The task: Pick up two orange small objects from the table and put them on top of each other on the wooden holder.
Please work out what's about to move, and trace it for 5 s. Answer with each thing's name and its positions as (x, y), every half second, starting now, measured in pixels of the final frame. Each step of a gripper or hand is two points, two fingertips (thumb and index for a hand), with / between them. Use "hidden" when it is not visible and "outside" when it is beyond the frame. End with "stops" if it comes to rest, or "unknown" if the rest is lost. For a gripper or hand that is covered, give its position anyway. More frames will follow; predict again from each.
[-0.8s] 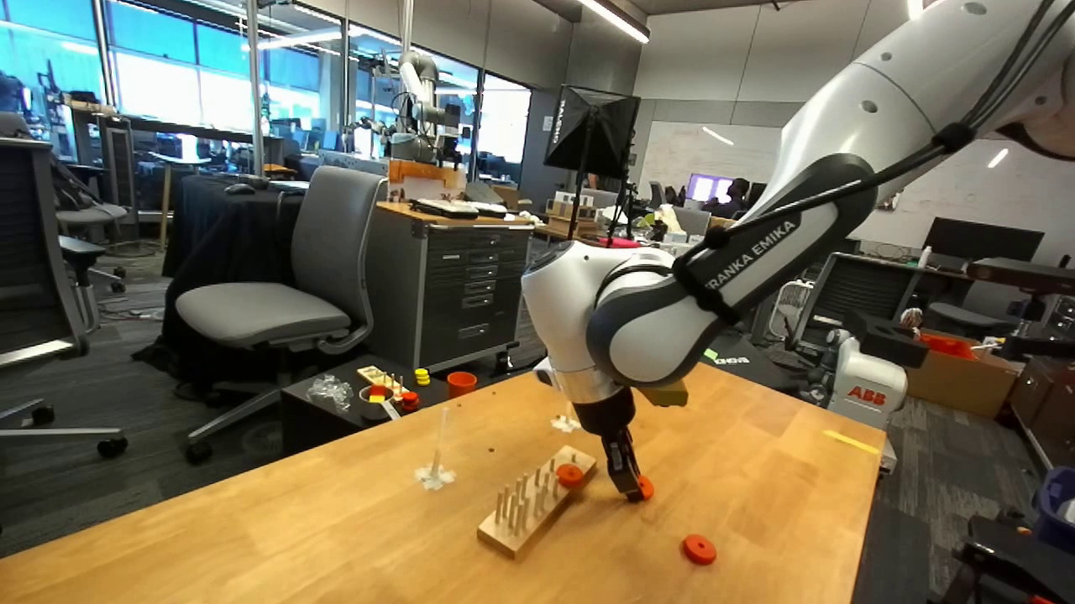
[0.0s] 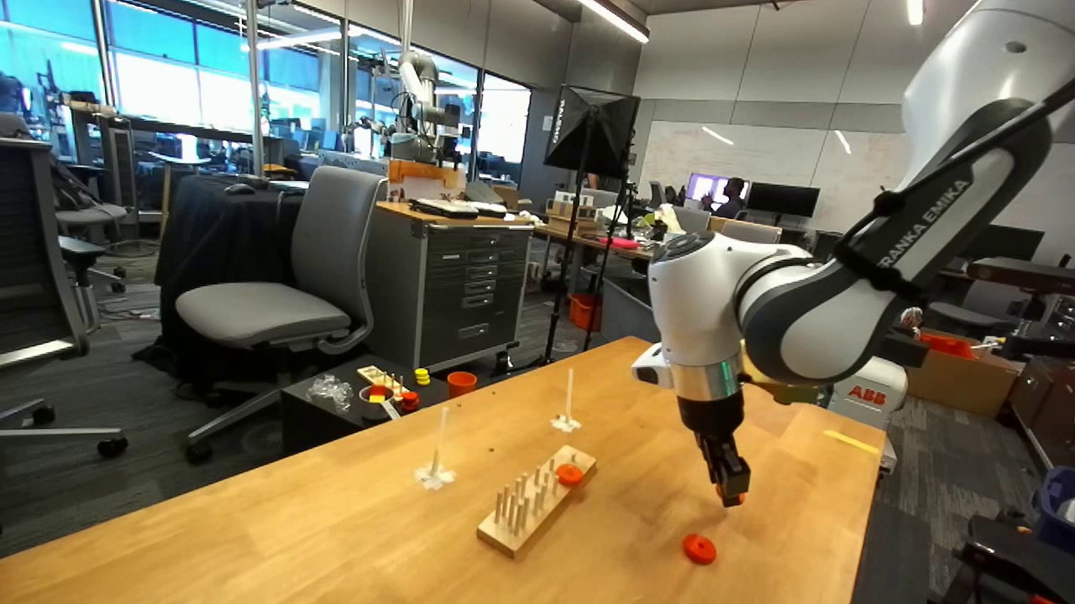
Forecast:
orange disc: (732, 493) (764, 436) (765, 390) (744, 365) (725, 358) (706, 361) (683, 365) (640, 383) (621, 393) (611, 407) (600, 421)
human hand: outside (1001, 322)/(993, 342) (986, 336)/(974, 360) outside outside outside outside outside outside outside outside
gripper: (718, 483)/(730, 503) (767, 423)/(782, 438) (755, 385)/(767, 396) (725, 346)/(731, 354) (722, 349)/(728, 357) (711, 357)/(716, 367) (676, 354)/(674, 362) (637, 376)/(629, 385) (622, 385)/(612, 395) (620, 395)/(611, 405) (607, 412)/(597, 423)

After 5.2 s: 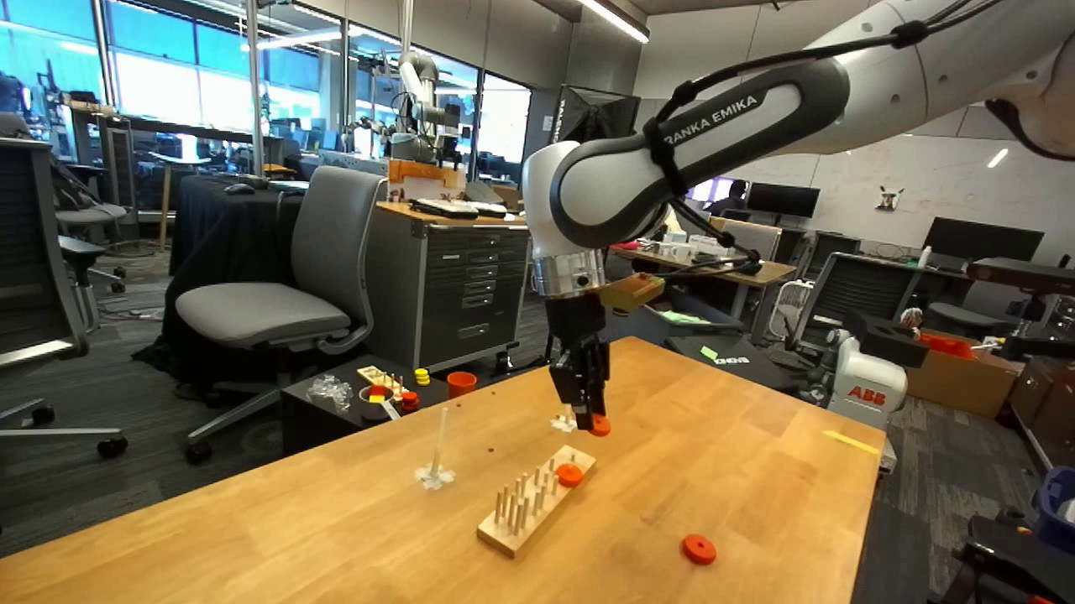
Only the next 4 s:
orange disc: (596, 426) (579, 439) (575, 448) (573, 455) (570, 460) (573, 463) stops
gripper: (598, 418)/(587, 429) (581, 432)/(569, 444) (577, 442)/(564, 455) (575, 448)/(561, 461) (572, 454)/(558, 467) (576, 456)/(562, 469) (583, 457)/(568, 472) (593, 441)/(563, 470) (576, 382)/(546, 405)

